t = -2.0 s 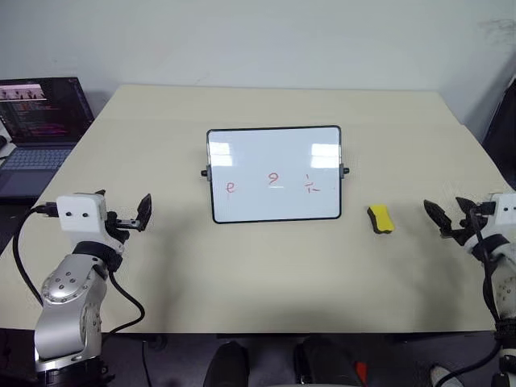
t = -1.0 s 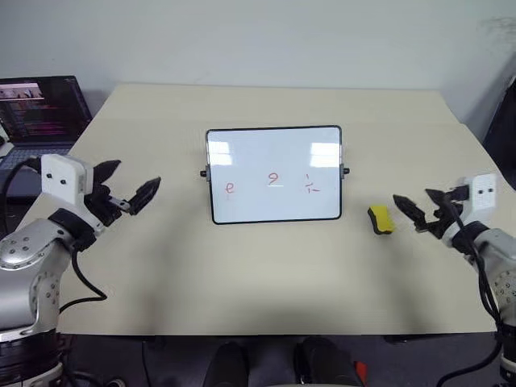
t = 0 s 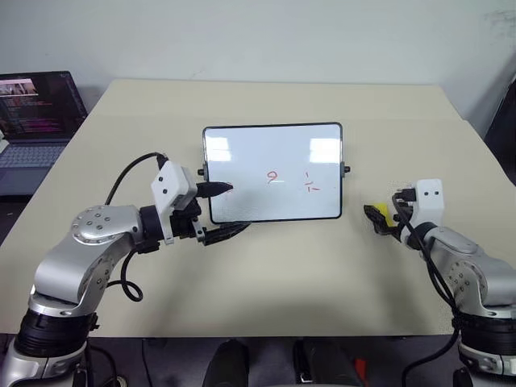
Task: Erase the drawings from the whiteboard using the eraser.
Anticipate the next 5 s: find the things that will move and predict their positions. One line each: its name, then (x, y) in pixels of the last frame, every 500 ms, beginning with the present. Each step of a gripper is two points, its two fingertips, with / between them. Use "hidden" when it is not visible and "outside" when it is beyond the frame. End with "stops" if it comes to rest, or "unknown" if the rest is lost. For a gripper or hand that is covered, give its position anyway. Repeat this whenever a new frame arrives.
yellow and black eraser: (381, 219) (381, 219) (382, 219) (380, 219) (357, 215) (298, 200) (233, 177) (233, 189) (232, 189) (234, 192) (236, 194)
left gripper: (234, 187)/(252, 223) (239, 188)/(256, 225) (246, 197)/(261, 235) (236, 208)/(254, 240) (195, 221)/(219, 245) (179, 218)/(205, 241) (173, 210)/(200, 232) (174, 211)/(201, 235) (176, 214)/(202, 238) (179, 213)/(205, 237) (182, 212)/(207, 236)
right gripper: (364, 206)/(397, 197) (364, 210)/(395, 199) (368, 210)/(390, 203) (366, 210)/(386, 205) (338, 210)/(356, 200) (283, 199)/(298, 188) (223, 181)/(236, 170) (225, 193)/(237, 181) (225, 192)/(236, 181) (227, 195)/(237, 184) (230, 198)/(239, 186)

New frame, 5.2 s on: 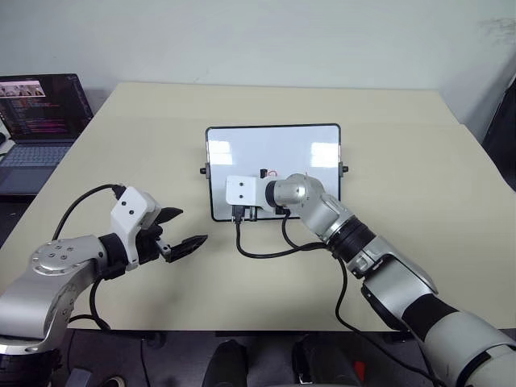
yellow and black eraser: (237, 195) (244, 185) (255, 175) (288, 195) (280, 179) (279, 171) (281, 173) (282, 168) (285, 173) (310, 185) (328, 194)
left gripper: (183, 211)/(208, 235) (188, 205)/(213, 231) (195, 197)/(219, 225) (202, 191)/(225, 218) (206, 186)/(229, 214) (209, 184)/(232, 212) (210, 185)/(232, 212) (211, 186)/(233, 214) (213, 186)/(235, 213) (225, 186)/(245, 215) (235, 186)/(253, 216)
right gripper: (231, 199)/(239, 187) (234, 188)/(244, 175) (240, 178)/(252, 163) (272, 195)/(287, 182) (267, 179)/(282, 169) (269, 173)/(283, 163) (272, 175)/(286, 165) (272, 170)/(286, 159) (272, 171)/(286, 160) (296, 184)/(312, 174) (315, 192)/(330, 183)

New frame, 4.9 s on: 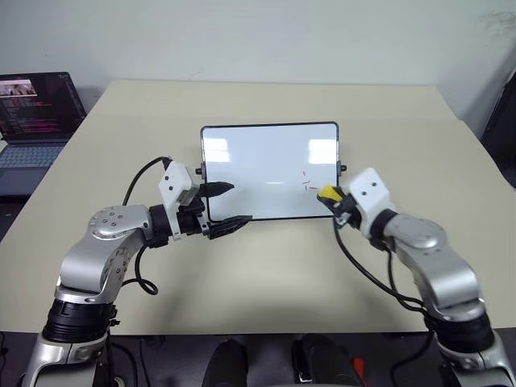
yellow and black eraser: (331, 198) (315, 176) (317, 180) (318, 190) (319, 201) (330, 184) (327, 180) (316, 173) (319, 196) (367, 208) (380, 214)
left gripper: (235, 186)/(253, 216) (237, 187)/(255, 218) (237, 188)/(254, 219) (238, 189)/(255, 220) (239, 189)/(256, 221) (240, 191)/(257, 223) (241, 192)/(258, 224) (241, 191)/(258, 224) (247, 188)/(263, 221) (274, 192)/(285, 227) (309, 212)/(310, 254)
right gripper: (317, 197)/(333, 187) (306, 175)/(320, 166) (307, 179)/(322, 170) (309, 191)/(323, 181) (310, 202)/(324, 193) (321, 185)/(335, 175) (318, 180)/(332, 171) (307, 173)/(319, 164) (314, 191)/(314, 182) (365, 200)/(367, 191) (378, 203)/(388, 199)

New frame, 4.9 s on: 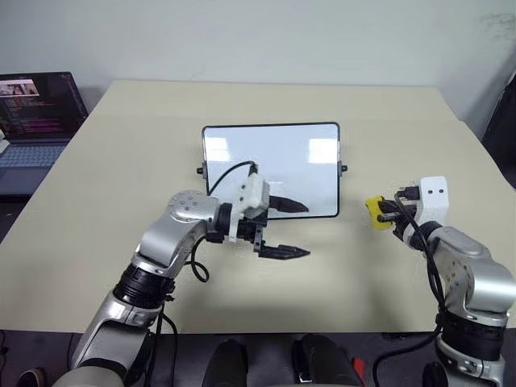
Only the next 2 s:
left gripper: (310, 210)/(310, 252) (306, 216)/(306, 258) (263, 204)/(278, 237) (187, 187)/(222, 199) (150, 183)/(193, 186)
right gripper: (378, 203)/(385, 198) (377, 201)/(398, 201) (374, 195)/(410, 192) (369, 207)/(408, 201) (364, 218)/(401, 214)

